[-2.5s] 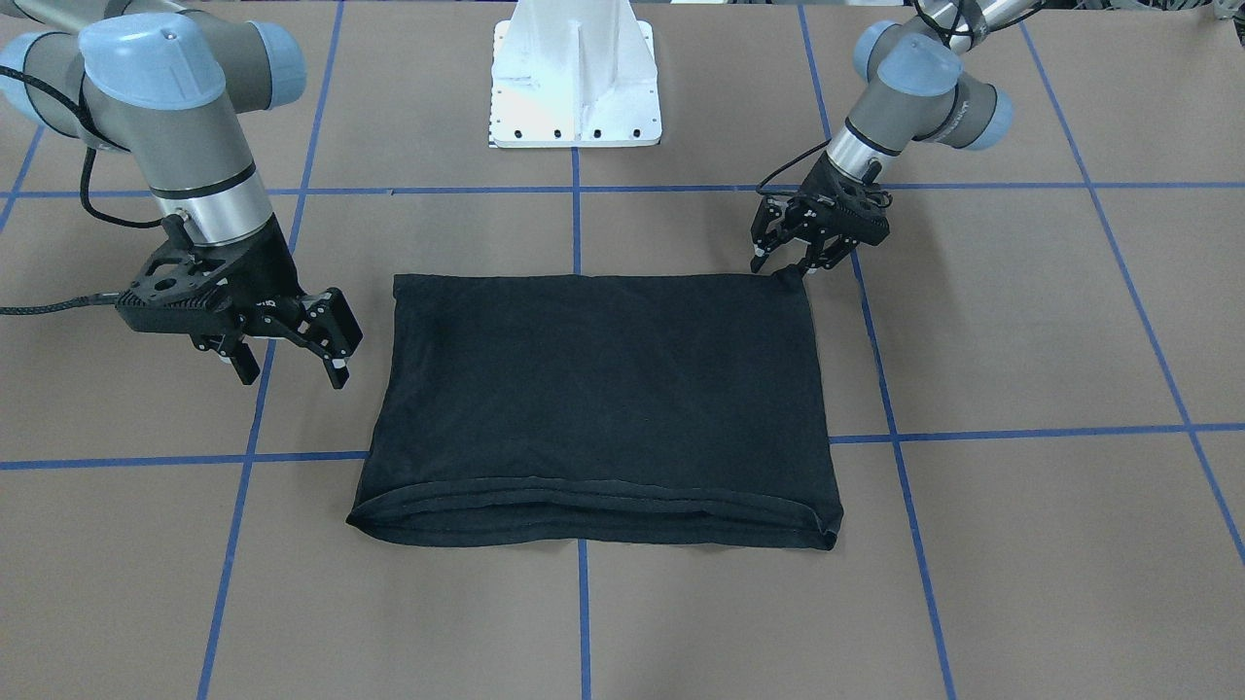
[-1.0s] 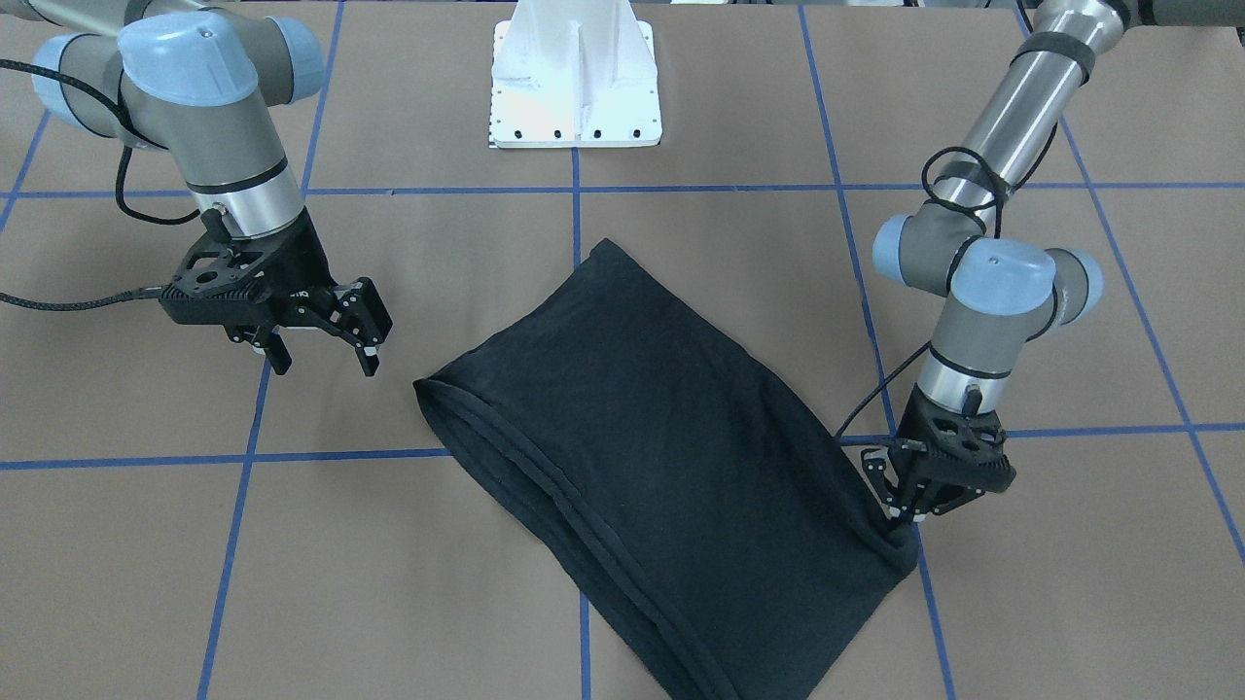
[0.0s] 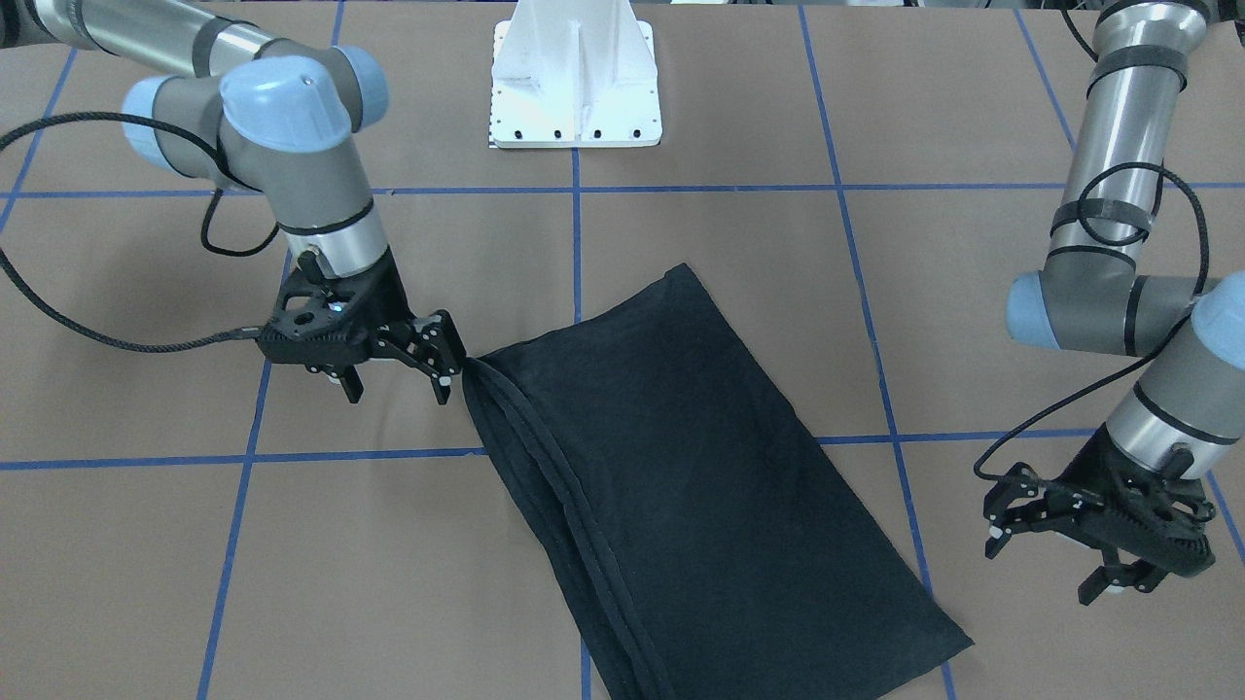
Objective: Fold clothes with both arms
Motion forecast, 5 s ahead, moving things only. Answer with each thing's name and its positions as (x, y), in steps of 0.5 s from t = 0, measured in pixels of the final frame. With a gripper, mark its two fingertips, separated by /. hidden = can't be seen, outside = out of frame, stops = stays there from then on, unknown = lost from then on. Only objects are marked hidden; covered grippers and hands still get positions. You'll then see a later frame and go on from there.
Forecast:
black garment: (700, 507) (700, 507) (700, 507) (700, 507) (700, 507) (700, 507) (672, 474) (637, 431) (615, 420) (605, 416) (605, 416)
robot's left gripper: (1069, 595)/(992, 556) (1055, 551)/(972, 513) (1026, 537)/(947, 503) (1028, 535)/(949, 502) (1034, 534)/(955, 503) (1035, 533)/(956, 502) (1035, 533)/(955, 502) (1035, 531)/(956, 499) (1030, 529)/(951, 497) (1021, 526)/(944, 494) (1020, 526)/(943, 493)
robot's right gripper: (442, 398)/(362, 398) (519, 477)/(443, 469) (559, 499)/(495, 489) (559, 493)/(505, 484) (566, 490)/(521, 482) (551, 485)/(548, 484) (550, 424)/(547, 424) (534, 309)/(531, 308) (499, 305)/(496, 304) (489, 320)/(469, 319) (532, 311)/(464, 307)

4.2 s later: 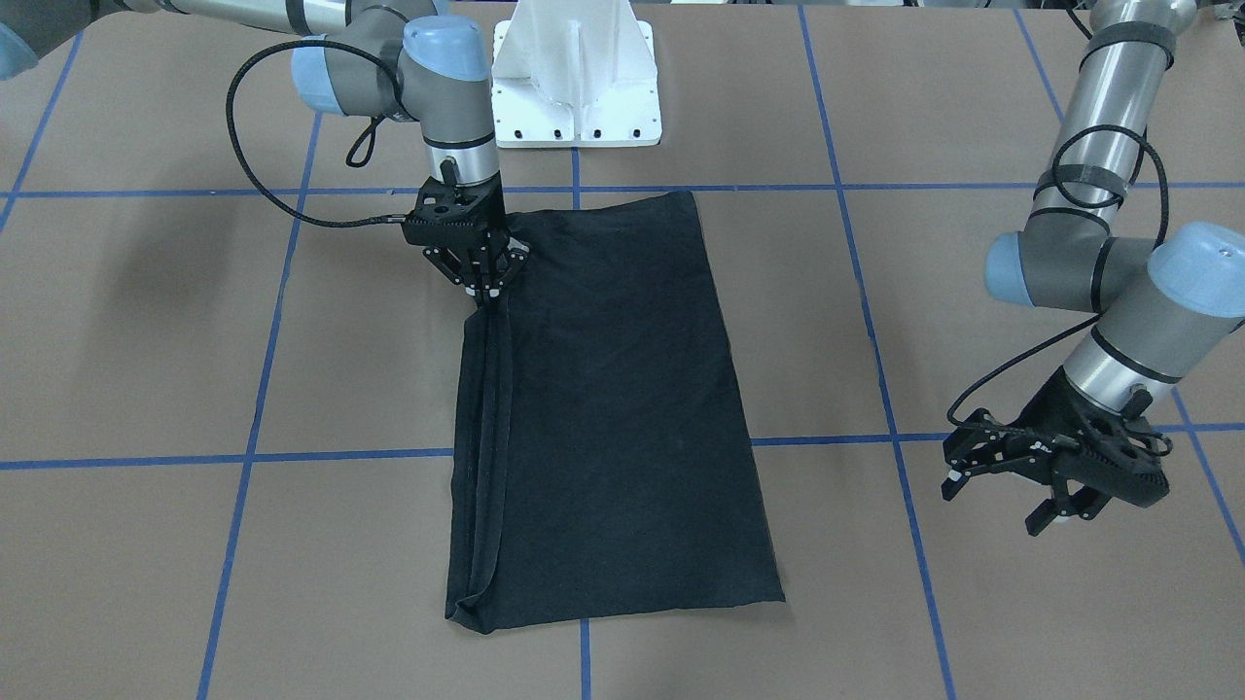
robot's left gripper: (1024, 527)/(946, 495) (1021, 526)/(943, 494) (1020, 526)/(942, 493) (1019, 525)/(942, 493) (1018, 525)/(941, 492) (1010, 523)/(934, 490) (1005, 521)/(929, 489) (1000, 520)/(925, 487) (994, 517)/(919, 485) stops
robot's right gripper: (489, 312)/(486, 311) (508, 320)/(462, 318) (527, 303)/(459, 298) (518, 281)/(455, 281) (494, 286)/(437, 289) (436, 295)/(377, 298) (423, 296)/(360, 298) (498, 337)/(425, 342) (519, 408)/(448, 411) (507, 420)/(437, 421) (482, 429)/(412, 431)

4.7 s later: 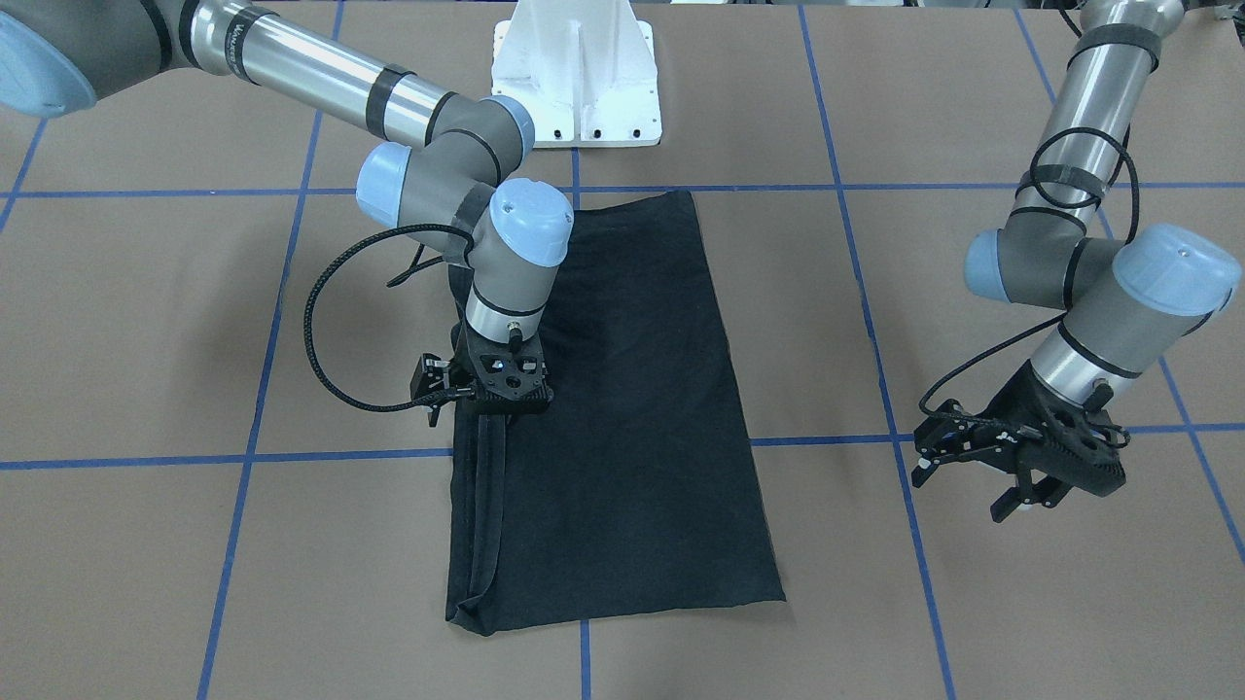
robot's left gripper: (989, 514)/(916, 482) (987, 513)/(914, 480) (985, 512)/(912, 480) (904, 471)/(836, 445) (788, 344)/(726, 324) (751, 244)/(693, 231) (731, 223)/(677, 214) (712, 222)/(677, 216) (702, 213)/(666, 206) (698, 209)/(665, 203) (691, 210)/(669, 206)
robot's right gripper: (504, 421)/(434, 422) (463, 436)/(392, 439) (402, 446)/(325, 450) (441, 394)/(358, 396) (427, 316)/(349, 316) (415, 300)/(343, 305) stops

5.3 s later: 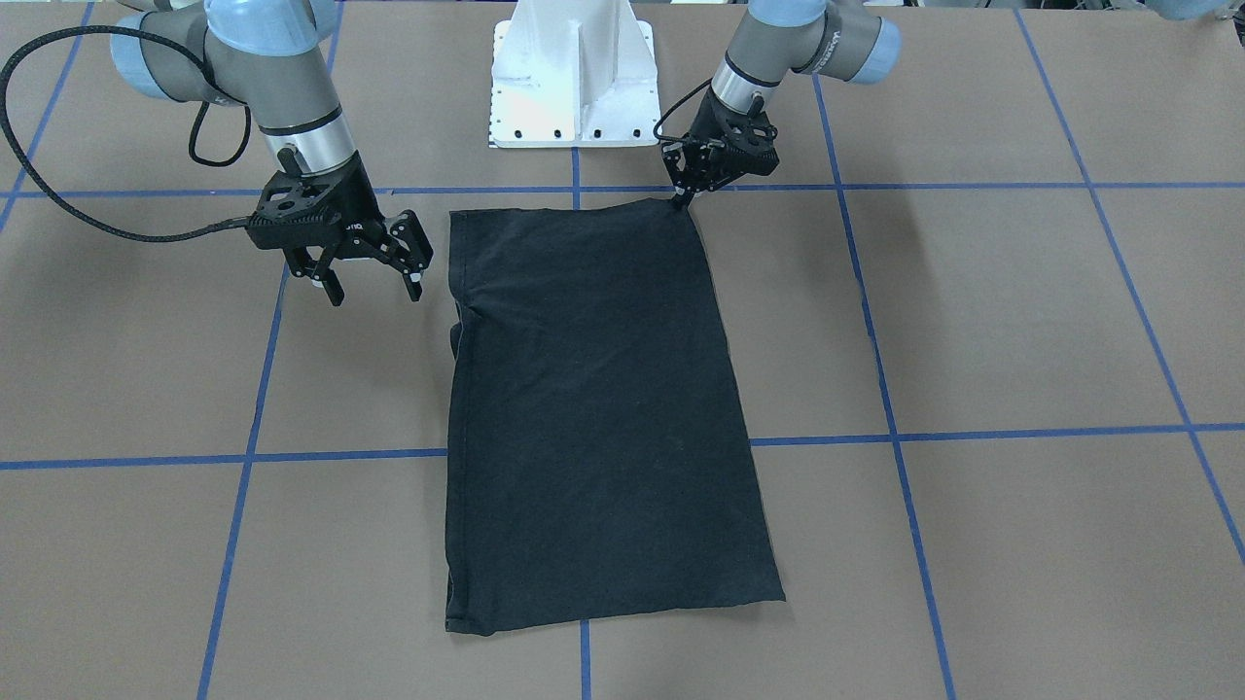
robot's left gripper: (679, 208)/(678, 208) (678, 206)/(677, 206) (678, 206)/(677, 206) (677, 205)/(676, 205) (676, 205)/(675, 205) (676, 205)/(676, 205) (676, 205)/(675, 205) (675, 204)/(675, 204) (675, 204)/(674, 203) (673, 200)/(672, 200) (663, 167)/(662, 167)
robot's right gripper: (416, 299)/(345, 303) (446, 286)/(378, 288) (511, 246)/(452, 236) (533, 234)/(478, 224) (535, 247)/(487, 239) (525, 256)/(487, 250) (518, 260)/(483, 254) (521, 267)/(489, 261) (505, 269)/(501, 268) (501, 262)/(500, 262) (501, 231)/(499, 231)

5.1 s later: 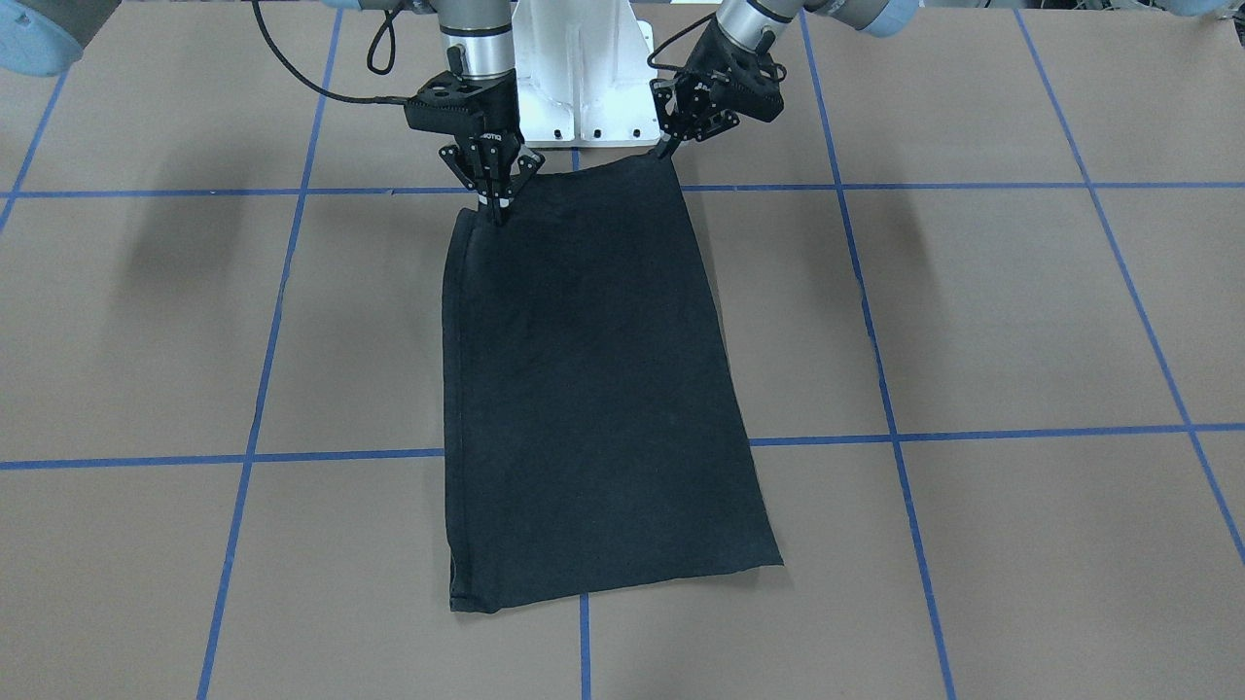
black garment: (595, 389) (583, 342) (577, 324) (580, 360) (583, 396) stops
robot's left gripper: (662, 158)/(661, 158) (664, 97)/(663, 96) (672, 162)/(671, 162) (700, 256)/(699, 255) (718, 332)/(717, 332) (720, 383)/(719, 383) (727, 423)/(726, 423) (728, 433)/(727, 433) (729, 438)/(720, 437) (794, 437)/(721, 423) (832, 434)/(757, 412)
robot's right gripper: (500, 223)/(499, 223) (499, 144)/(497, 144) (494, 192)/(493, 192) (496, 295)/(494, 295) (503, 352)/(502, 351) (508, 388)/(506, 387) (511, 419)/(509, 418) (518, 432)/(516, 431) (521, 444)/(507, 440) (558, 443)/(488, 428) (591, 399)/(525, 388)

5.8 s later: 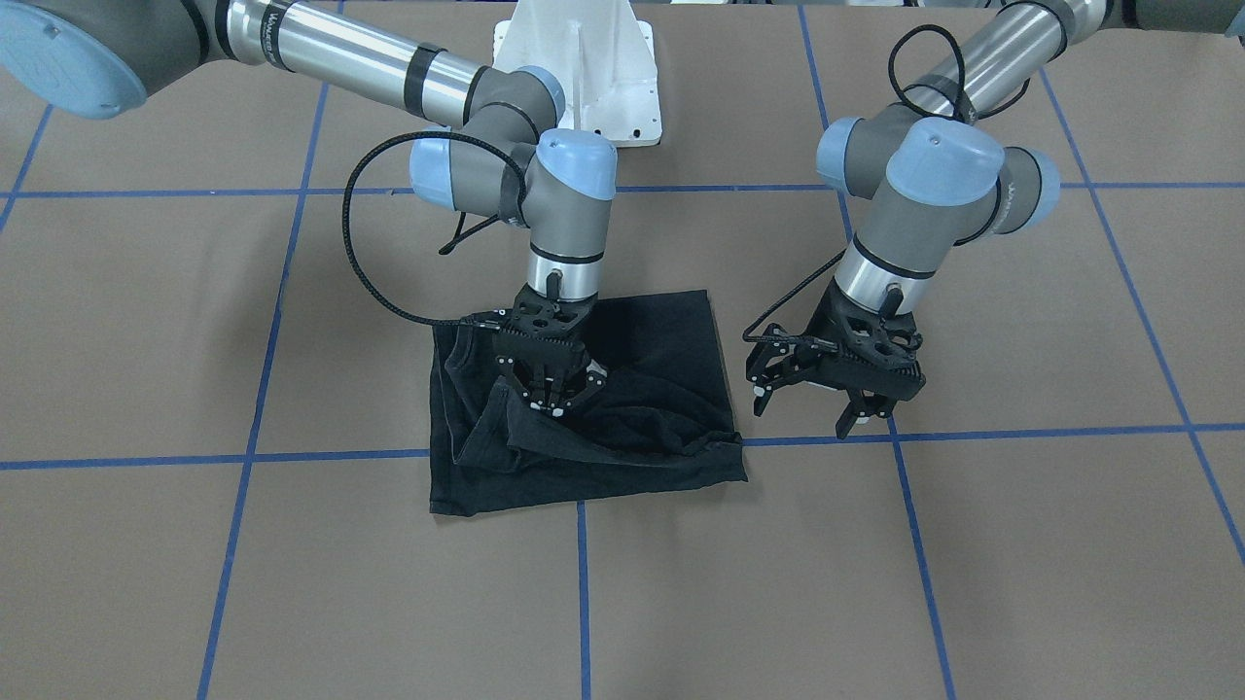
robot's left gripper: (835, 433)/(760, 412) (835, 433)/(760, 411) (836, 433)/(761, 412) (837, 432)/(762, 411) (838, 433)/(763, 412) (838, 432)/(763, 410) (844, 419)/(769, 397) (851, 417)/(775, 394) (905, 401)/(823, 384) (1058, 363)/(963, 349) (1188, 340)/(1093, 340)
robot's right gripper: (543, 432)/(543, 432) (491, 522)/(491, 522) (542, 529)/(527, 525) (607, 450)/(558, 440) (622, 403)/(590, 397) (606, 436)/(591, 433) (591, 500)/(582, 498) (552, 502)/(502, 492) (375, 398)/(280, 393) (150, 340)/(45, 348) outside

